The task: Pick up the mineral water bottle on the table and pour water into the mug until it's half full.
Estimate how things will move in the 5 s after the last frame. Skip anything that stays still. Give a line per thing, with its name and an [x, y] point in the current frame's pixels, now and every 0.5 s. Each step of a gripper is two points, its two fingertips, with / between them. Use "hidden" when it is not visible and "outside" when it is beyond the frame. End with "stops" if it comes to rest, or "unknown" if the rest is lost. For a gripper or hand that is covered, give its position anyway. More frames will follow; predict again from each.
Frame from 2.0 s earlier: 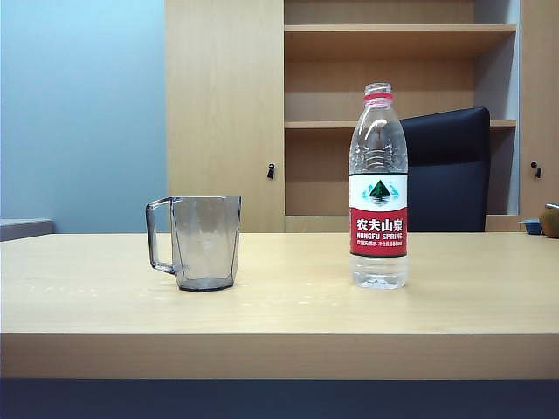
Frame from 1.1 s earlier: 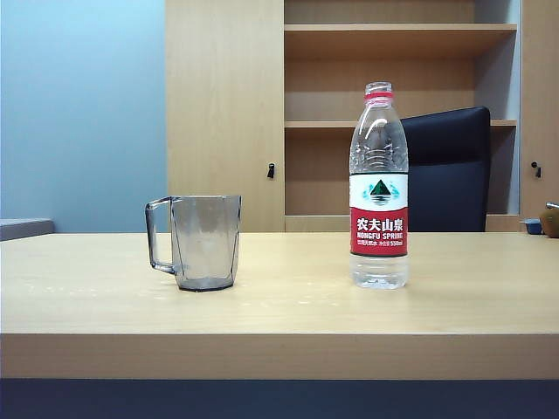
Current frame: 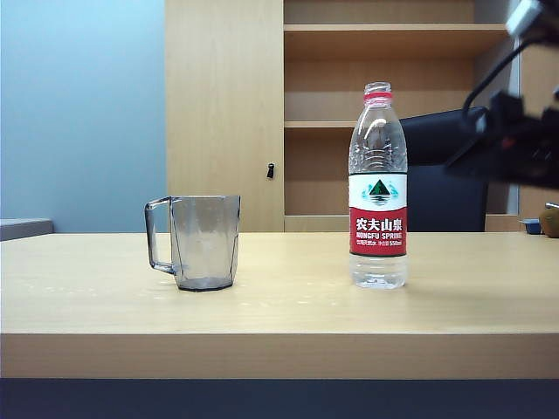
clear water bottle with red and white label: [378, 192] [379, 192] [380, 191] [355, 168] [343, 161] [335, 187] [319, 184] [327, 177] [324, 170] [321, 162] [313, 160]
robot's right gripper: [447, 169]/[490, 175] [368, 226]/[429, 232] [355, 210]/[398, 215] [356, 208]/[384, 204] [344, 181]/[360, 159] [341, 212]/[349, 185] [330, 203]/[336, 176] [347, 198]/[345, 169] [344, 189]/[339, 158] [341, 180]/[336, 148] [329, 178]/[327, 146]

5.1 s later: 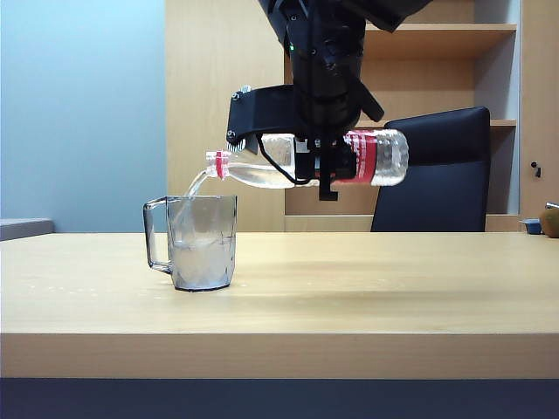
clear water bottle with red and white label: [311, 160] [316, 162] [357, 187] [354, 192] stops
robot's right gripper: [328, 182]/[329, 150] [307, 188]/[339, 173] [345, 195]/[381, 198] [317, 211]/[381, 215] [322, 198]/[386, 197] [380, 161]/[446, 163] [437, 33]/[440, 34] outside outside outside [545, 13]/[547, 15]

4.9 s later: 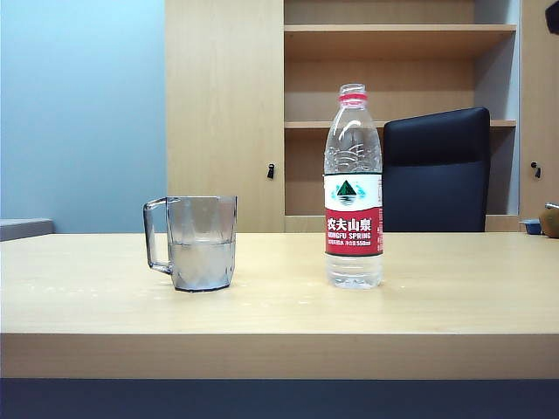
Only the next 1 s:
robot's right gripper: [545, 12]/[546, 14] outside outside

